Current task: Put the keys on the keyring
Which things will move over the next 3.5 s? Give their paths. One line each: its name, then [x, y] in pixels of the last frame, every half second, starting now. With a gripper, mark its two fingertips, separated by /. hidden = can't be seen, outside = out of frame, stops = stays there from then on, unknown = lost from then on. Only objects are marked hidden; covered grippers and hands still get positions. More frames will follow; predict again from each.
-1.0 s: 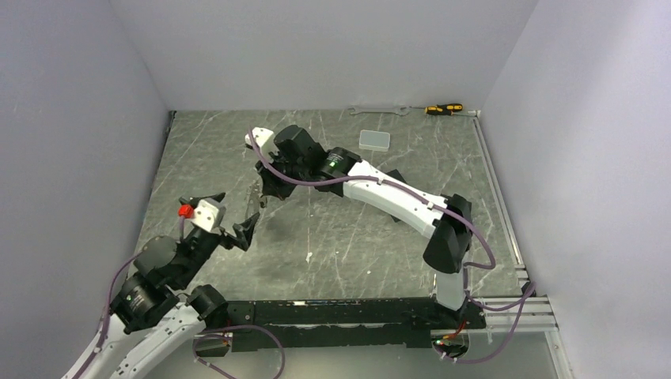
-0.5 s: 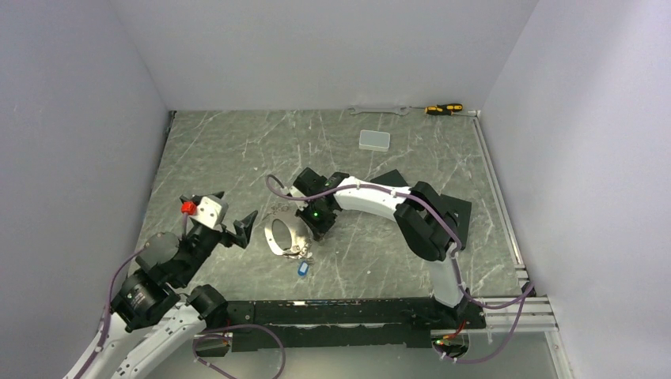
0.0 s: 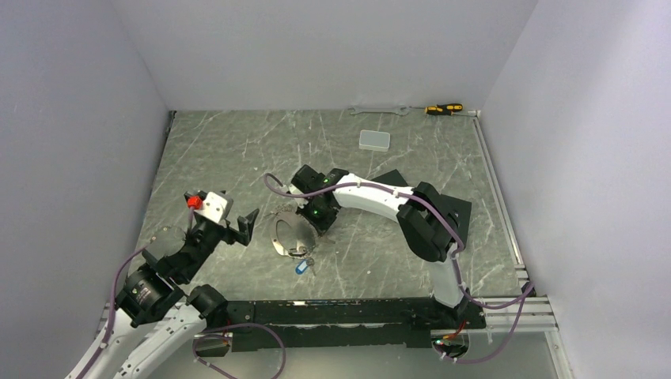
robot's left gripper: [226, 191]/[257, 208] [225, 190]/[257, 206] [228, 189]/[261, 205] [231, 190]/[263, 203] [221, 190]/[253, 199] [205, 188]/[239, 195] stops
robot's right gripper: [321, 234]/[322, 234] [329, 236]/[334, 231] [321, 216]/[342, 198] [331, 210]/[357, 195] [339, 210]/[365, 197] [342, 209]/[369, 197] [344, 210]/[371, 199] [340, 214]/[367, 201]

